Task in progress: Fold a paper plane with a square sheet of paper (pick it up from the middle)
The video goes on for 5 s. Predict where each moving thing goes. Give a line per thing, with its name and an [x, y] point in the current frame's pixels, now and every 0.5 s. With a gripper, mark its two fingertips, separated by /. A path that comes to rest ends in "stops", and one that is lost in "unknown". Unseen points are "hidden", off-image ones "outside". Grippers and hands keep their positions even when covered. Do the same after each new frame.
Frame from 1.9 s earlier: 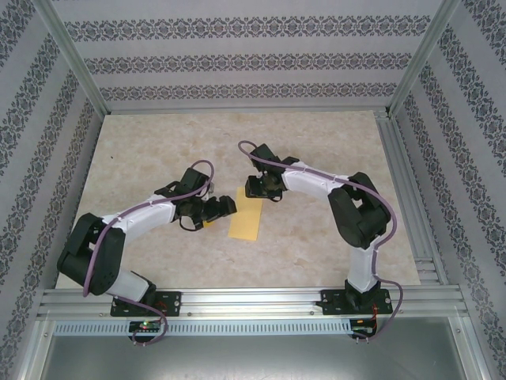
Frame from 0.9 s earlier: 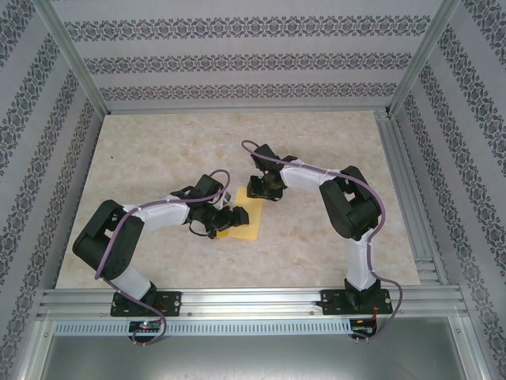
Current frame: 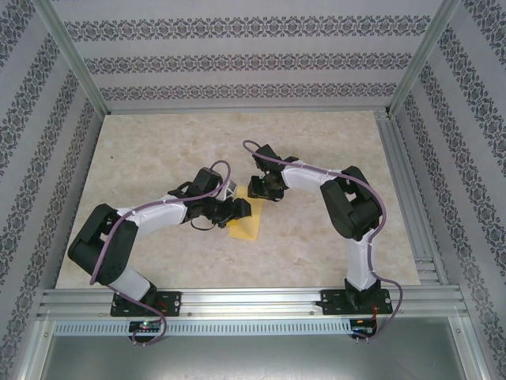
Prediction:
robot's left gripper: [240, 222]/[252, 215] [245, 216]/[256, 210] [246, 218]/[253, 214] [246, 217]/[250, 214] [246, 216]/[250, 214] [247, 217]/[251, 215] [248, 217]/[253, 214] [250, 219]/[255, 216] [250, 219]/[255, 216] [249, 220]/[254, 217] [253, 220]/[258, 217]
robot's right gripper: [252, 196]/[260, 197] [253, 196]/[260, 197] [253, 195]/[260, 197] [257, 208]/[263, 210] [254, 214]/[259, 215] stops

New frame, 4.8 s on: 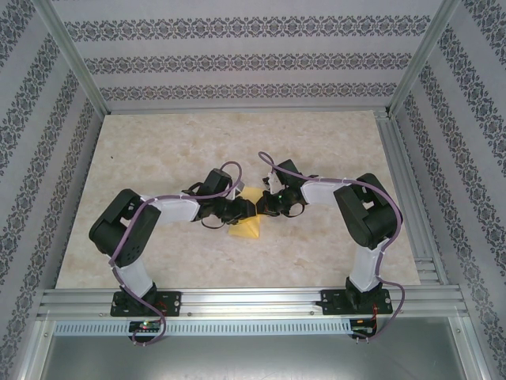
robot's left gripper: [251, 218]/[257, 215] [251, 223]/[257, 220] [251, 223]/[256, 220] [249, 224]/[254, 221] [248, 225]/[253, 223] [248, 225]/[252, 223] [248, 223]/[252, 221] [243, 219]/[248, 217] [241, 214]/[246, 212] stops

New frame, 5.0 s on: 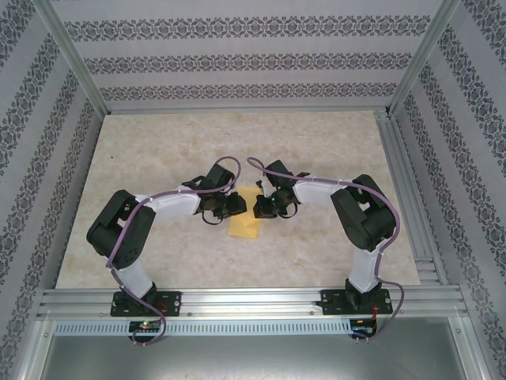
robot's right gripper: [256, 217]/[257, 217] [256, 217]/[257, 217] [255, 214]/[256, 214] [250, 231]/[251, 231] [253, 234]/[254, 234] [254, 231]/[255, 231] [250, 236]/[251, 235] [252, 237]/[253, 237] [256, 236]/[257, 236] [249, 231]/[250, 231] [259, 238]/[260, 238]

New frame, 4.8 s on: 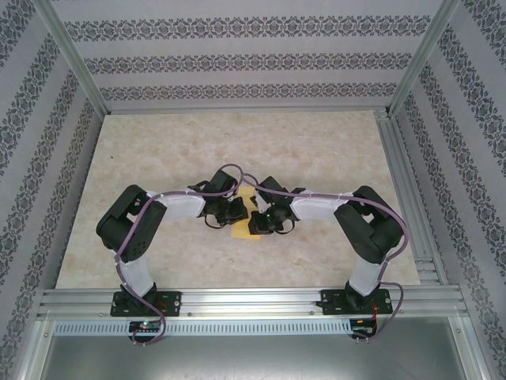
robot's left gripper: [244, 219]/[245, 219] [244, 219]/[246, 218] [244, 219]/[246, 218] [244, 219]/[246, 218] [242, 217]/[245, 215] [230, 205]/[234, 203] [223, 213]/[233, 207] [237, 222]/[245, 217] [241, 220]/[249, 214] [247, 215]/[252, 210] [249, 213]/[251, 212]
robot's right gripper: [251, 233]/[252, 233] [256, 234]/[257, 234] [255, 228]/[257, 228] [254, 234]/[256, 234] [255, 234]/[257, 234] [255, 233]/[257, 233] [247, 208]/[253, 208] [253, 213]/[257, 213] stops

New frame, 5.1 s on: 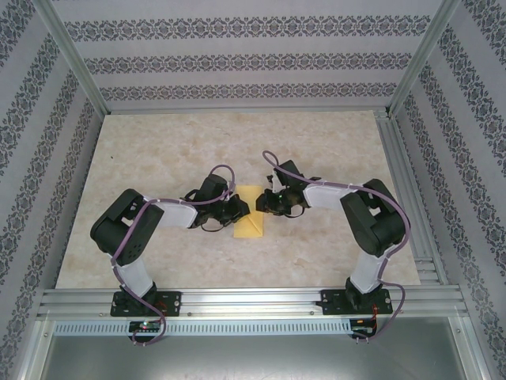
yellow sheet of paper: [249, 211] [241, 186] [203, 173] [211, 190] [222, 192] [228, 195] [224, 198] [221, 198] [221, 197] [227, 201] [234, 206]
robot's left gripper: [249, 213]/[250, 213] [238, 189]/[239, 189] [214, 177]/[215, 178] [220, 196]/[221, 196] [228, 202]/[234, 205] [248, 184]/[264, 186] [226, 197]/[233, 195] [225, 193]/[235, 188] [209, 197]/[216, 192] [209, 196]/[215, 191] [221, 198]/[227, 194]
robot's right gripper: [256, 209]/[262, 211] [282, 174]/[297, 181] [295, 179]/[311, 188] [299, 180]/[316, 189] [300, 179]/[317, 189] [296, 181]/[313, 191] [274, 193]/[292, 200] [246, 201]/[263, 207] [227, 208]/[241, 213] [224, 211]/[228, 212] [243, 219]/[243, 219]

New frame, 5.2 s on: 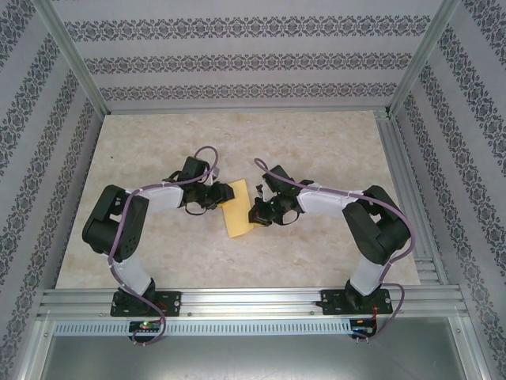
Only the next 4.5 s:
robot's right gripper: [249, 224]/[249, 224] [248, 225]/[254, 228] [249, 223]/[249, 223] [237, 215]/[237, 216] [231, 214]/[231, 215] [227, 215]/[227, 215] [227, 213]/[228, 213] [228, 213]/[228, 213] [230, 217]/[230, 217] [229, 217]/[229, 217]

